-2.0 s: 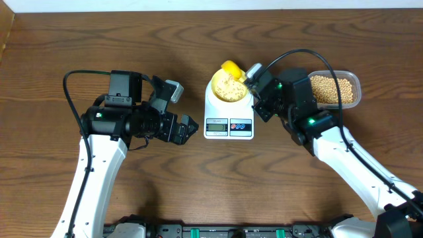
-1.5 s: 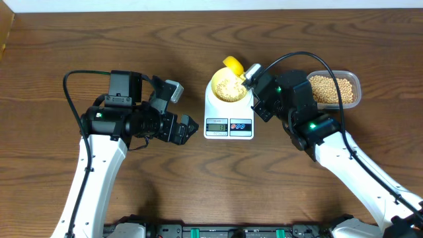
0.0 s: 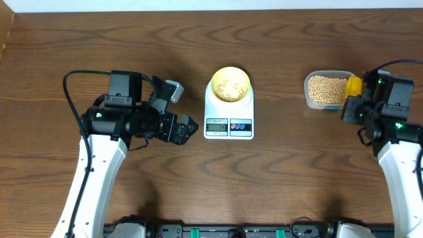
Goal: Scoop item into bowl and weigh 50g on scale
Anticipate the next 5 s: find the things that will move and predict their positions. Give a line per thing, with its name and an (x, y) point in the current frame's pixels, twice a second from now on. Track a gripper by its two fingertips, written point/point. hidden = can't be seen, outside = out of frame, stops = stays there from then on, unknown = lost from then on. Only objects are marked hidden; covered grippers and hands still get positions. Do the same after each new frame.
yellow measuring scoop: (353, 88) (341, 88) (332, 88) (332, 89) (337, 89) (345, 86) (345, 82) (342, 79) (336, 78) (329, 77) (293, 75)
robot's right gripper: (354, 102)/(354, 102) (339, 102)/(339, 102) (331, 101)/(331, 101) (334, 100)/(334, 100) (345, 100)/(345, 100) (357, 99)/(357, 99) (359, 98)/(359, 98) (357, 96)/(357, 96) (356, 95)/(356, 95) (344, 94)/(344, 94) (310, 87)/(310, 87)

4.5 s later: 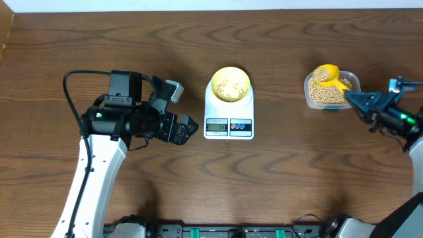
yellow measuring scoop: (329, 77) (293, 75) (263, 69) (250, 65) (244, 66) (241, 70) (241, 72) (240, 73) (239, 69) (237, 66) (254, 48)
robot's right gripper: (344, 94)/(344, 94) (310, 87)/(310, 87) (280, 84)/(280, 84) (266, 80)/(266, 80) (262, 80)/(262, 80) (256, 85)/(256, 85) (259, 88)/(259, 88) (254, 89)/(254, 89) (256, 86)/(256, 86) (255, 81)/(255, 81) (257, 66)/(257, 66)

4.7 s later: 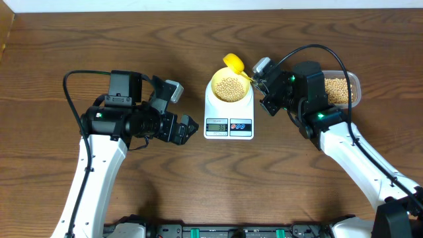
yellow measuring scoop: (236, 66) (266, 36) (305, 63) (344, 90) (336, 89) (328, 89) (329, 90) (331, 89) (334, 88) (331, 81) (327, 72)
robot's right gripper: (254, 82)/(254, 82) (285, 59)/(285, 59) (340, 95)/(340, 95) (346, 103)/(346, 103) (336, 102)/(336, 102) (330, 101)/(330, 101) (336, 101)/(336, 101) (337, 101)/(337, 101) (343, 100)/(343, 100) (352, 98)/(352, 98) (350, 95)/(350, 95)

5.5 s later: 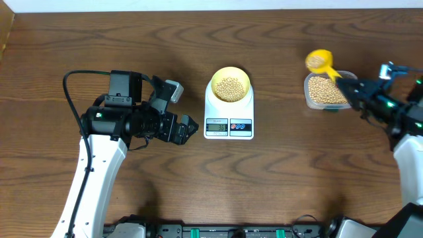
yellow measuring scoop: (322, 64) (279, 60) (255, 60) (244, 65) (242, 69) (236, 74) (236, 74) (236, 72) (237, 72) (236, 69) (263, 59)
robot's right gripper: (334, 80)/(334, 80) (294, 75)/(294, 75) (267, 76)/(267, 76) (260, 84)/(260, 84) (258, 85)/(258, 85) (251, 90)/(251, 90) (252, 89)/(252, 89) (253, 89)/(253, 89) (255, 89)/(255, 89) (254, 87)/(254, 87) (266, 73)/(266, 73)

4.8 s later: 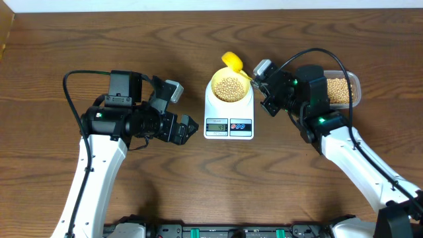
yellow measuring scoop: (235, 64) (305, 51) (324, 77) (334, 92) (327, 89) (325, 87) (333, 84) (338, 83) (337, 81) (331, 76) (319, 68)
robot's right gripper: (254, 80)/(254, 80) (318, 75)/(318, 75) (341, 103)/(341, 103) (340, 104)/(340, 104) (329, 102)/(329, 102) (329, 101)/(329, 101) (339, 96)/(339, 96) (348, 98)/(348, 98) (346, 97)/(346, 97) (341, 93)/(341, 93) (339, 85)/(339, 85)

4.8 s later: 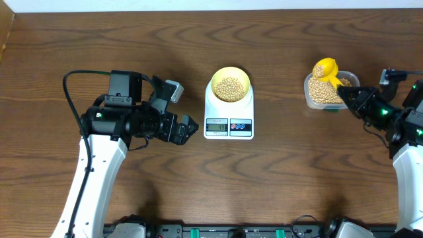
yellow measuring scoop: (327, 72) (310, 63) (286, 55) (261, 57) (250, 67) (242, 70) (238, 75) (237, 75) (237, 76) stops
robot's right gripper: (339, 89)/(339, 89) (332, 81)/(332, 81) (298, 72)/(298, 72) (273, 74)/(273, 74) (263, 81)/(263, 81) (257, 84)/(257, 84) (254, 89)/(254, 89) stops

